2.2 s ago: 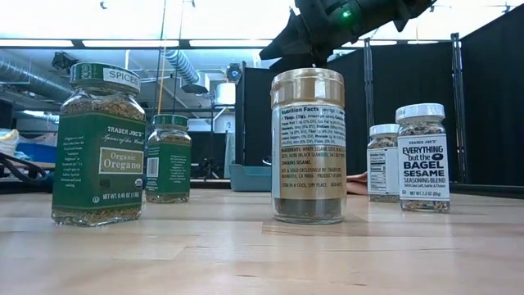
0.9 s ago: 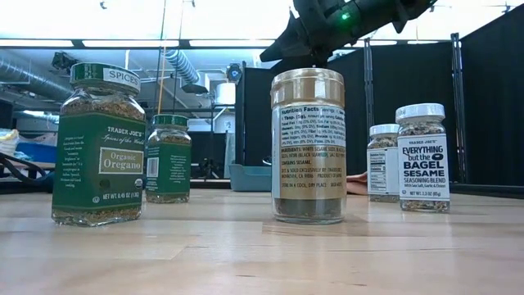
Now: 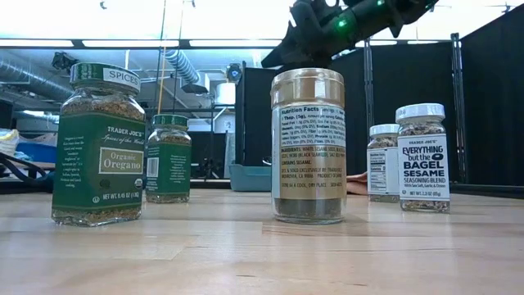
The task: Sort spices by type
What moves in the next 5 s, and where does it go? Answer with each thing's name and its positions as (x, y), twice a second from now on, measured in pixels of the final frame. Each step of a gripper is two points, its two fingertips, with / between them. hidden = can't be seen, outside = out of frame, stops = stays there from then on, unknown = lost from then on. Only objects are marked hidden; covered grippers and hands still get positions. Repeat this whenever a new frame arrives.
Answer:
robot's right gripper: (262, 68)/(272, 80) (263, 62)/(270, 77) (281, 54)/(276, 70) (297, 20)/(280, 47) outside/(271, 34) (281, 33)/(282, 69) (288, 32)/(288, 70) (287, 69)/(288, 103) (289, 126)/(290, 149) (283, 132)/(288, 156) (295, 156)/(301, 169)

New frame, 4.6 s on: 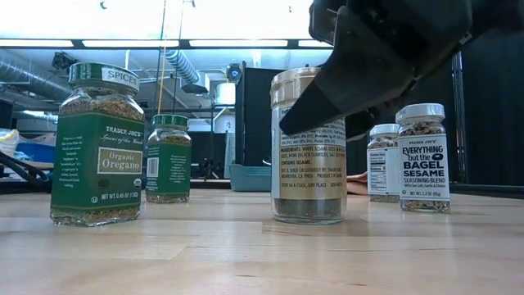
round spice jar with gold lid: (308, 146) (310, 147) (305, 149) (294, 151) (283, 152) (281, 152) (280, 152) (275, 152) (271, 138) (264, 116) (273, 43)
robot's left gripper: outside outside outside outside outside outside outside outside (117, 1)/outside (132, 10)/outside (189, 15)/outside
robot's right gripper: (284, 135)/(290, 157) (293, 155)/(301, 168) (255, 124)/(275, 144) (223, 95)/(247, 119) (209, 26)/(230, 68) (274, 84)/(287, 111) (262, 143)/(284, 157) (248, 190)/(274, 195) (245, 186)/(270, 192) (236, 141)/(255, 157) (249, 68)/(261, 89)

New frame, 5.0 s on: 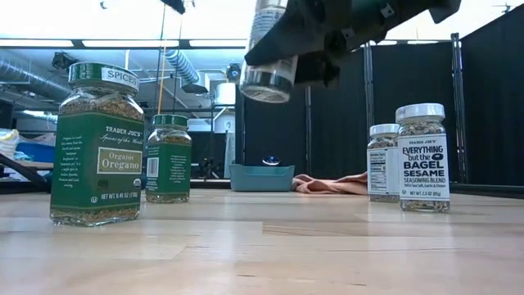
round spice jar with gold lid: (273, 43) (274, 48) (274, 48) (273, 48) (273, 48) (273, 49) (273, 50) (272, 52) (269, 56) (266, 59) (261, 60)
robot's left gripper: (189, 15)/outside outside (261, 8)/outside (277, 25)/outside (283, 33)/(276, 5) (289, 35)/(283, 6) (294, 42)/(290, 14) (291, 44)/(289, 22) (284, 50)/(281, 29) (278, 48)/(275, 28) (277, 49)/(274, 29)

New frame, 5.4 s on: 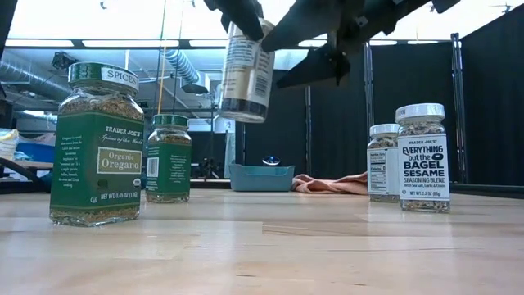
round spice jar with gold lid: (248, 68) (205, 37) (162, 6) hidden hidden hidden hidden hidden hidden hidden hidden
robot's left gripper: (266, 57)/(261, 39) (248, 46)/(242, 27) outside outside outside outside outside outside outside outside outside
robot's right gripper: (264, 54)/(276, 90) (305, 76)/(313, 99) (308, 80)/(315, 103) (307, 79)/(316, 103) (305, 78)/(317, 105) stops

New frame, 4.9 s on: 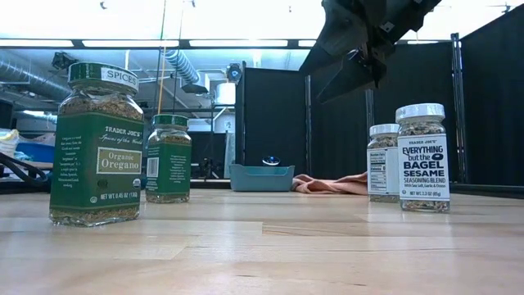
robot's right gripper: (301, 79)/(317, 106) (301, 79)/(317, 106) (300, 79)/(318, 106) (298, 77)/(316, 105) (298, 76)/(316, 104) (292, 65)/(308, 97) (272, 38)/(289, 77) outside/(266, 13) outside outside/(345, 31) (358, 81)/(371, 88)

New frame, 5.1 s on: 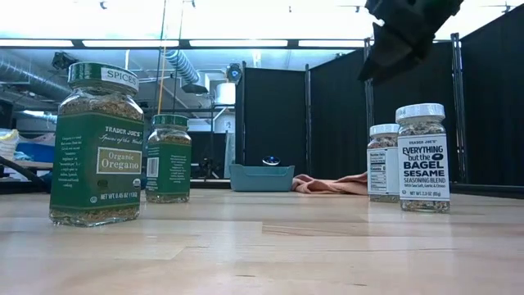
bagel seasoning jar with white lid: (386, 163) (386, 163) (386, 163) (389, 164) (395, 164) (395, 163) (360, 134) (318, 105) (281, 123) (259, 139) (255, 143)
robot's left gripper: outside (222, 0)/outside (208, 7)/outside (207, 12)/outside (207, 13)/outside (207, 13)/outside (206, 15)/outside (204, 15)/outside (186, 1)/outside (180, 7)/outside (180, 7)/outside
robot's right gripper: (358, 87)/(370, 92) (372, 115)/(385, 118) (359, 127)/(379, 136) (364, 144)/(384, 152) (373, 158)/(392, 165) (374, 162)/(386, 167) (341, 132)/(353, 138) (304, 105)/(315, 109) (259, 121)/(270, 125) (243, 139)/(254, 143) (242, 138)/(254, 142)

